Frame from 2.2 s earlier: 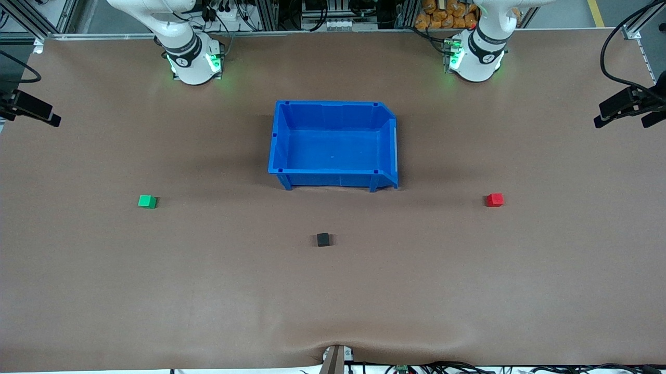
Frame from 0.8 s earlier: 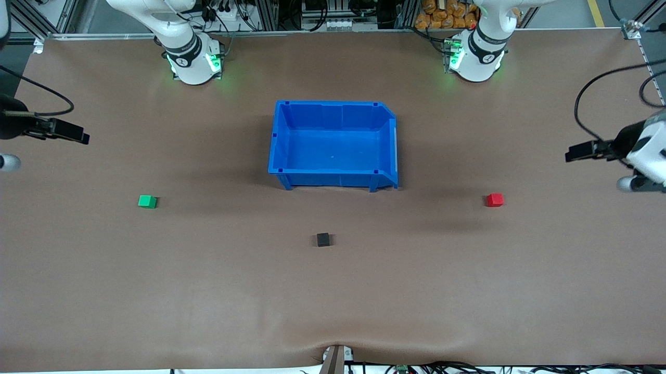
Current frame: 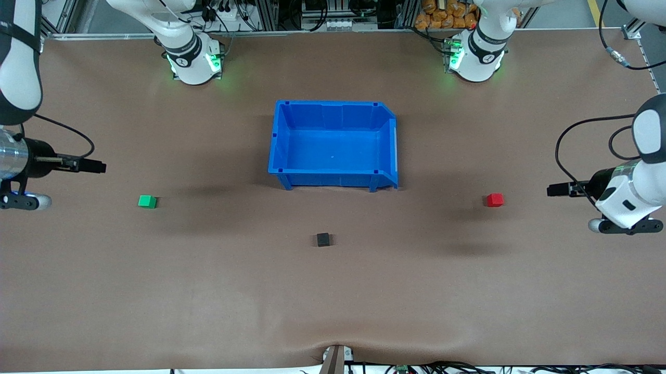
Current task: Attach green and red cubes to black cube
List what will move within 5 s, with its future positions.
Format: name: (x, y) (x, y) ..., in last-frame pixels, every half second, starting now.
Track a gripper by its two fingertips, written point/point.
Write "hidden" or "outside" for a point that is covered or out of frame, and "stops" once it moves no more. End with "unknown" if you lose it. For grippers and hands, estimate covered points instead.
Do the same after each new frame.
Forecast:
green cube: (148, 202) (148, 202) (148, 202) (148, 202) (148, 202) (148, 202) (148, 202) (148, 200) (141, 207) (145, 216) (151, 225)
red cube: (495, 199) (495, 199) (495, 199) (495, 199) (495, 199) (495, 199) (495, 199) (494, 200) (499, 211) (474, 223) (444, 234)
robot's left gripper: (550, 195)/(585, 193) (534, 218)/(566, 217) (504, 222)/(534, 222) (491, 218)/(519, 218) (479, 212)/(507, 212) (481, 207)/(507, 207) (489, 206)/(506, 206) (490, 206)/(501, 206) (495, 217)/(507, 216) (485, 233)/(495, 228) (459, 243)/(465, 233)
robot's right gripper: (68, 164)/(104, 168) (83, 177)/(115, 182) (95, 191)/(124, 194) (115, 198)/(142, 200) (131, 203)/(157, 203) (132, 203)/(158, 203) (140, 200)/(155, 200) (144, 197)/(154, 197) (137, 205)/(147, 201) (133, 222)/(143, 215) (143, 233)/(151, 222)

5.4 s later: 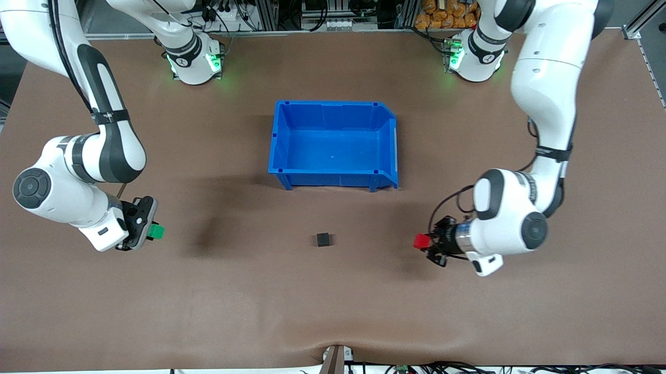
green cube: (155, 232) (169, 234) (212, 237) (228, 239) (235, 243) (248, 242) hidden hidden hidden hidden hidden
red cube: (423, 242) (385, 245) (357, 246) (344, 244) (339, 240) (336, 238) stops
robot's left gripper: (424, 249)/(427, 237) (388, 251)/(387, 239) (360, 251)/(359, 239) (348, 249)/(347, 238) (343, 245)/(342, 233) (340, 243)/(339, 231) (338, 242)/(338, 229) (340, 253)/(341, 226) (373, 263)/(376, 234) (424, 264)/(432, 233) (491, 241)/(512, 215)
robot's right gripper: (150, 238)/(155, 226) (164, 242)/(166, 229) (208, 245)/(210, 233) (223, 245)/(225, 233) (230, 250)/(233, 238) (241, 249)/(244, 237) (260, 244)/(264, 233) (265, 239)/(270, 228) (278, 239)/(282, 227) (288, 239)/(292, 228) (297, 239)/(301, 228)

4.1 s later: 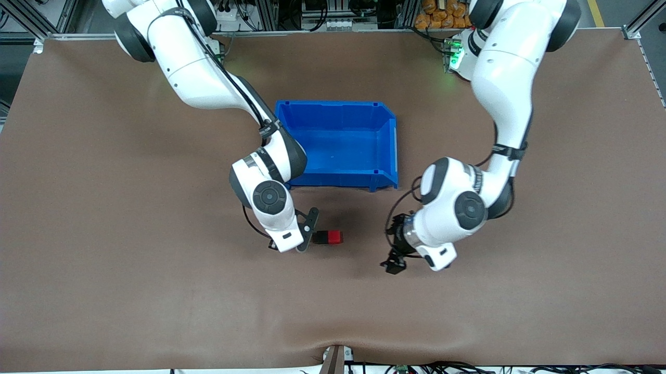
robot's left gripper: (384, 263)/(388, 233) (441, 259)/(453, 229) (506, 228)/(533, 206) (573, 175)/(614, 171) (566, 149)/(611, 150) (574, 141)/(617, 140) (591, 142)/(634, 138) stops
robot's right gripper: (282, 238)/(286, 227) (291, 239)/(295, 228) (298, 240)/(302, 229) (302, 241)/(306, 230) (304, 241)/(307, 230) (305, 245)/(311, 227) (302, 249)/(311, 224) (284, 241)/(299, 217) (221, 248)/(247, 223) (122, 237)/(158, 218) (38, 193)/(80, 178)

